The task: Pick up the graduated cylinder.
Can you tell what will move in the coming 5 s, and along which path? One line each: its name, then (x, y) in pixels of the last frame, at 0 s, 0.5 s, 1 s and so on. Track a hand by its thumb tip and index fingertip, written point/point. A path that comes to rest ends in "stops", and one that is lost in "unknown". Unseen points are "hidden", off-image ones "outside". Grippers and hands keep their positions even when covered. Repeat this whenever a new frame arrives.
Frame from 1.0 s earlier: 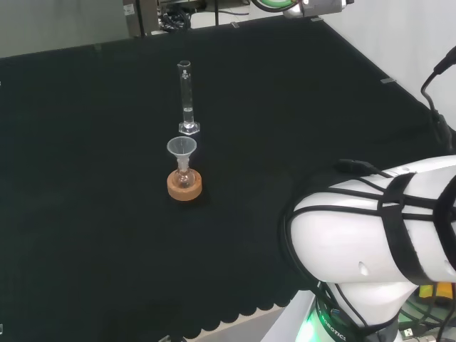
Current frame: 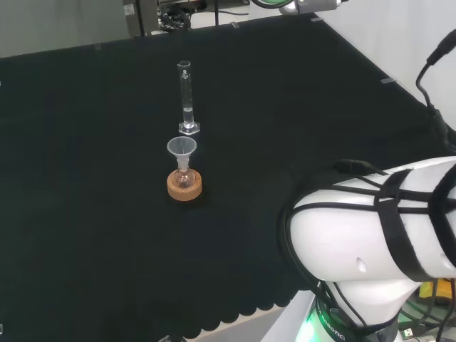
white and black robot hand: outside outside (230, 11)/(241, 0) (234, 26)/(242, 7) (229, 48)/(233, 24) (218, 66)/(218, 42) (208, 78)/(206, 52) (199, 90)/(193, 63) (192, 94)/(185, 66) (188, 96)/(184, 70) (185, 98)/(182, 72)

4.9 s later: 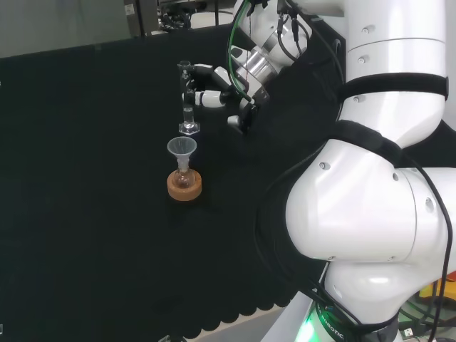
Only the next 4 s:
clear glass graduated cylinder: (187, 98) (187, 98) (187, 98) (187, 98) (188, 98) (189, 97) (191, 93) (197, 90) (211, 93)
white and black robot hand: (185, 98)/(182, 71) (182, 100)/(179, 73) (180, 100)/(177, 74) (180, 99)/(175, 79) (180, 99)/(175, 85) (179, 98)/(176, 88) (178, 93)/(176, 85) (185, 91)/(183, 81) (197, 93)/(195, 81)

